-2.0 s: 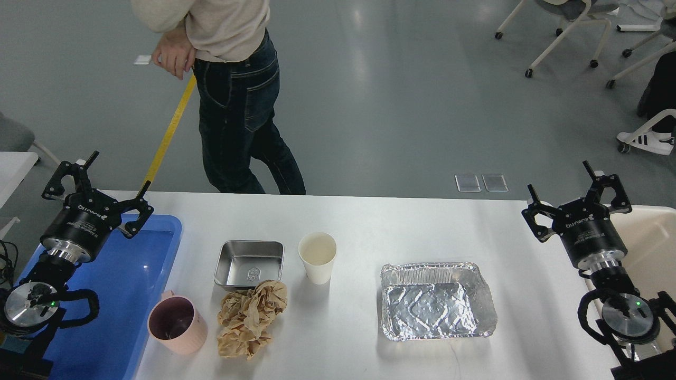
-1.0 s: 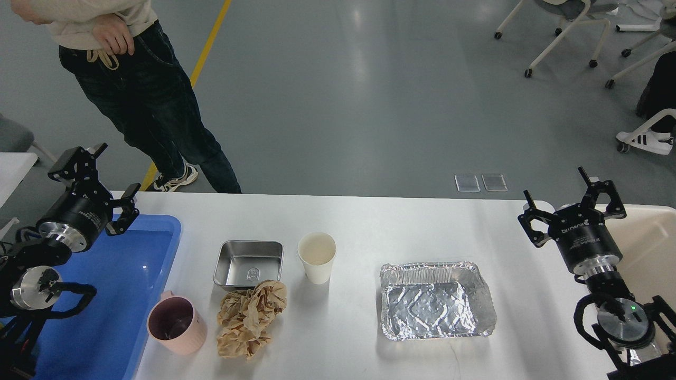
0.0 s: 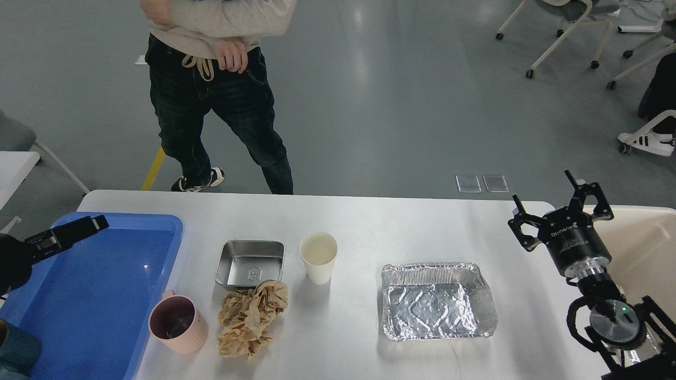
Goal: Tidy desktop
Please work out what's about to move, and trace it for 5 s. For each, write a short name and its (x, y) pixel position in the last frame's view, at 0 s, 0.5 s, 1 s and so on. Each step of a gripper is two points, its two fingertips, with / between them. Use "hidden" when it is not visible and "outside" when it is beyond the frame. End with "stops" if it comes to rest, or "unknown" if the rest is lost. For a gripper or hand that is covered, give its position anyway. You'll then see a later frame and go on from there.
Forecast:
pink mug: (177, 323) (177, 323) (177, 323) (178, 323) (191, 328) (171, 282) (124, 207) (90, 278) (83, 335) stops
robot's left gripper: (113, 217)/(76, 235) (98, 263)/(56, 282) (136, 291)/(97, 302) (164, 309)/(146, 313) (178, 320)/(177, 321) (151, 277)/(151, 277) (98, 193)/(97, 193) (59, 274)/(57, 275) (66, 328)/(43, 332) (87, 319)/(41, 327) (107, 247)/(64, 251)

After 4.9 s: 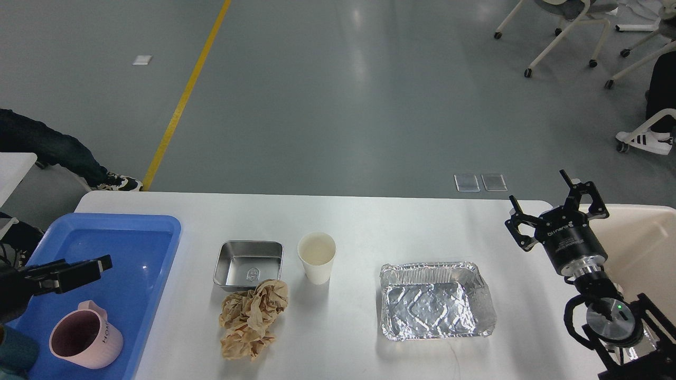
small steel tin: (249, 265) (249, 265) (249, 265) (249, 265) (249, 265) (241, 263) (237, 236) (198, 188) (120, 205) (93, 234) (96, 251)
robot's left gripper: (109, 258)/(67, 262) (74, 204)/(26, 205) (118, 203)/(76, 205) (202, 223)/(169, 226) (227, 253)/(205, 257) (215, 263)/(215, 263) (217, 248)/(217, 248) (181, 175)/(181, 175) (73, 213)/(73, 213) (49, 243)/(46, 244) (81, 243)/(37, 257)

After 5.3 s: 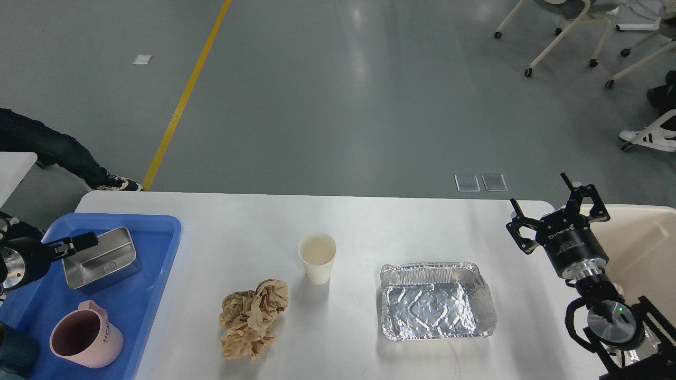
robot's left gripper: (92, 235)/(50, 248) (155, 221)/(120, 230) (122, 222)/(84, 231) (134, 219)/(96, 227) (129, 139)/(127, 181) (141, 144)/(186, 171) (94, 178)/(145, 197) (97, 183)/(147, 203) (100, 186)/(148, 206) (120, 191)/(165, 214) (127, 198)/(170, 222)
robot's right gripper: (559, 170)/(514, 194) (559, 170)/(513, 194) (558, 171)/(514, 194) (557, 171)/(512, 195) (561, 173)/(516, 197) (575, 181)/(554, 218) (628, 218)/(653, 244) (638, 326)/outside (647, 304)/outside (537, 282)/(574, 282) (492, 287)/(528, 287)

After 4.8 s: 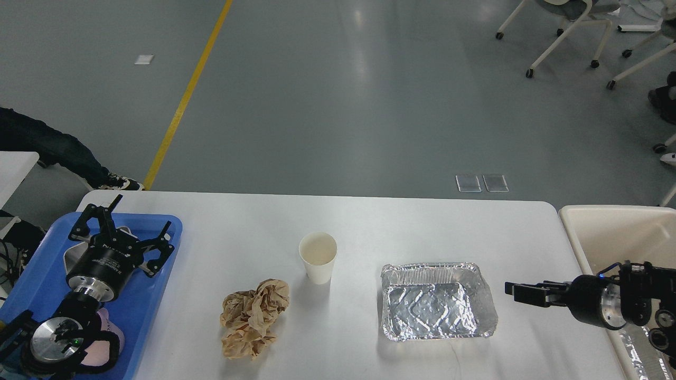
aluminium foil tray: (437, 302) (437, 302) (437, 302) (437, 302) (449, 294) (490, 242) (458, 221) (433, 206) stops
robot's left gripper: (127, 198)/(170, 222) (128, 199)/(171, 224) (132, 201)/(174, 225) (135, 202)/(177, 227) (134, 202)/(176, 226) (139, 204)/(180, 229) (139, 202)/(180, 227) (134, 198)/(173, 225) (139, 180)/(156, 215) (141, 194)/(134, 227) (76, 230)/(43, 257)
robot's right gripper: (501, 285)/(536, 283) (477, 289)/(511, 291) (465, 305)/(493, 305) (473, 309)/(473, 309) (480, 312)/(480, 312) (545, 253)/(545, 253) (510, 208)/(510, 208) (470, 224)/(470, 224) stops

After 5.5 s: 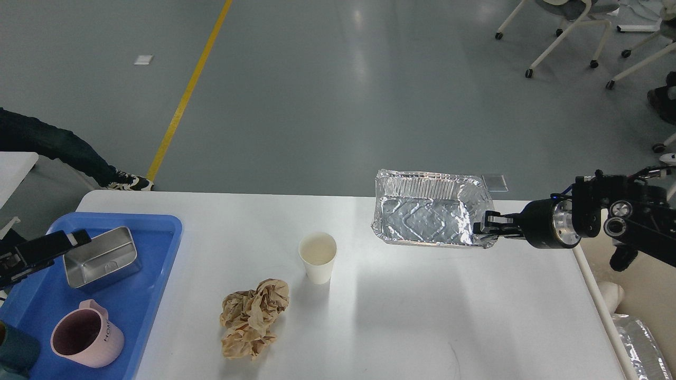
aluminium foil tray: (434, 209) (433, 209) (432, 211) (431, 211) (431, 210) (431, 215) (427, 216) (426, 216) stops
white paper cup: (318, 258) (318, 258) (318, 258) (313, 259) (308, 262) (295, 239) (271, 149) (365, 132) (413, 176) (426, 194) (438, 199)
robot's left gripper: (87, 234)/(52, 256) (179, 192)/(150, 204) (267, 231)/(237, 232) (302, 245)/(281, 244) (296, 253)/(296, 253) (286, 233)/(286, 233) (243, 152)/(243, 152) (361, 99)/(359, 98) (414, 167)/(413, 167) (412, 188)/(410, 187) (440, 182)/(401, 162)
robot's right gripper: (471, 226)/(471, 226) (470, 227)/(470, 227) (469, 228)/(469, 228) (468, 229)/(468, 229) (467, 228)/(467, 228) (467, 233)/(467, 233) (463, 235)/(463, 235) (462, 234)/(462, 234) (460, 235)/(460, 235) stops

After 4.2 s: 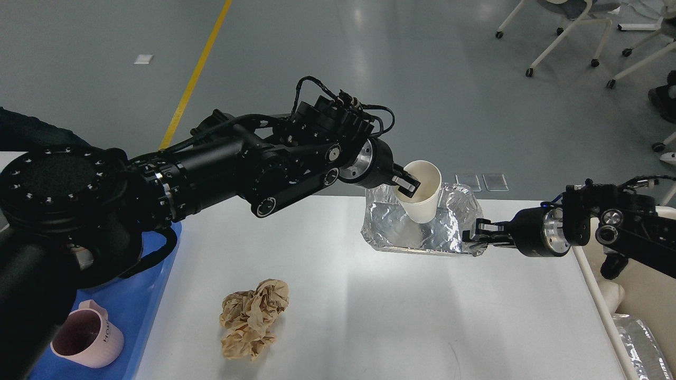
white paper cup: (419, 191) (432, 196) (444, 202) (447, 203) (446, 205) (447, 207) (449, 209) stops
crumpled brown paper: (252, 318) (252, 318) (252, 318) (252, 318) (252, 318) (252, 318) (252, 318) (256, 321) (272, 329) (283, 331) (255, 294)
robot's left gripper: (411, 177)/(409, 176) (429, 190)/(402, 174) (449, 176)/(409, 159) (367, 121)/(328, 109) (173, 149)/(130, 149) (115, 219)/(72, 225) (216, 271)/(183, 276) (249, 302)/(216, 306) (263, 327)/(261, 327) (279, 327)/(279, 327) (238, 306)/(238, 306)
robot's right gripper: (460, 235)/(460, 235) (458, 233)/(458, 233) (457, 236)/(457, 236) (459, 239)/(459, 239) (455, 240)/(455, 240) (457, 244)/(457, 244) (460, 246)/(460, 246) stops

